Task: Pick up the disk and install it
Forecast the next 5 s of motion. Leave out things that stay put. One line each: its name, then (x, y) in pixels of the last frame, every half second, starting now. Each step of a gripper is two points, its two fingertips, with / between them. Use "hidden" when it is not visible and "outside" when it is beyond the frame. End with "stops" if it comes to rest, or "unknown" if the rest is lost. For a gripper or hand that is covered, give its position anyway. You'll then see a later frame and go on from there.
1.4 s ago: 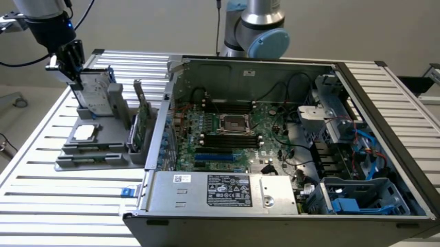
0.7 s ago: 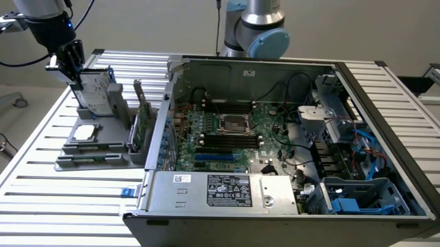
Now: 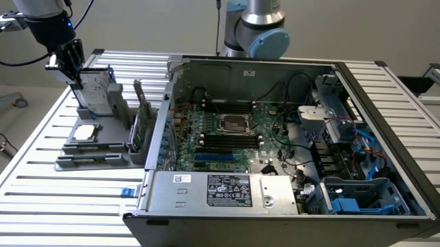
hard disk in blue caddy: (96, 91) (95, 90) (95, 89) (94, 86) (92, 82) (90, 77) (89, 69) (87, 61) (86, 53) (89, 45) (94, 37)
gripper: (83, 84)/(80, 89) (82, 83)/(79, 88) (82, 81)/(79, 86) (81, 79)/(77, 84) (79, 75)/(76, 81) (76, 69)/(72, 75) (72, 61)/(68, 66) (69, 53)/(65, 58) (68, 43)/(64, 49) (71, 34)/(67, 39) (75, 25)/(71, 29)

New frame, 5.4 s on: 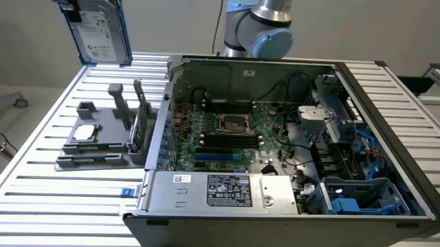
hard disk in blue caddy: (98, 31) (107, 27) (117, 25) (127, 24) (137, 23) (148, 24) (159, 24) (170, 25) (181, 26) (192, 27) (203, 29)
gripper: (81, 18)/(77, 23) (89, 13)/(86, 17) (99, 10)/(95, 15) (109, 9)/(106, 14) (120, 9)/(117, 14) (131, 9)/(129, 14) (142, 9)/(140, 14) (153, 10)/(152, 14) (164, 10)/(163, 15) (176, 11)/(175, 16) (187, 12)/(187, 18)

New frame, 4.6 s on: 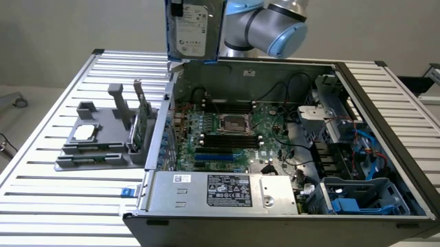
hard disk in blue caddy: (195, 27) (205, 29) (217, 30) (229, 32) (241, 32) (253, 33) (265, 33) (278, 34) (290, 34) (303, 34) (315, 35)
gripper: (178, 11)/(177, 16) (189, 13)/(189, 18) (201, 15)/(201, 20) (213, 15)/(213, 21) (225, 16)/(226, 22) (237, 16)/(239, 22) (250, 16)/(252, 22) (262, 15)/(265, 21) (275, 14)/(278, 21) (287, 14)/(291, 21) (300, 14)/(304, 21)

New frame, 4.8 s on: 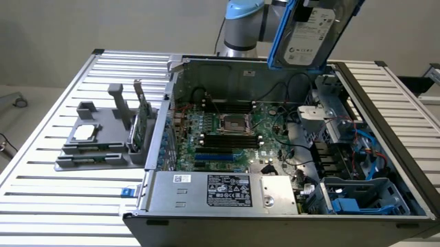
hard disk in blue caddy: (311, 34) (322, 36) (332, 39) (341, 43) (350, 47) (358, 51) (365, 54) (373, 57) (379, 59) (386, 63) (392, 66)
gripper: (295, 14)/(299, 21) (306, 15)/(310, 22) (314, 18)/(319, 26) (322, 22)/(327, 30) (330, 26)/(336, 35) (337, 30)/(344, 39) (344, 33)/(351, 42) (350, 36)/(358, 46) (355, 39)/(363, 48) (359, 41)/(368, 51) (369, 46)/(378, 57)

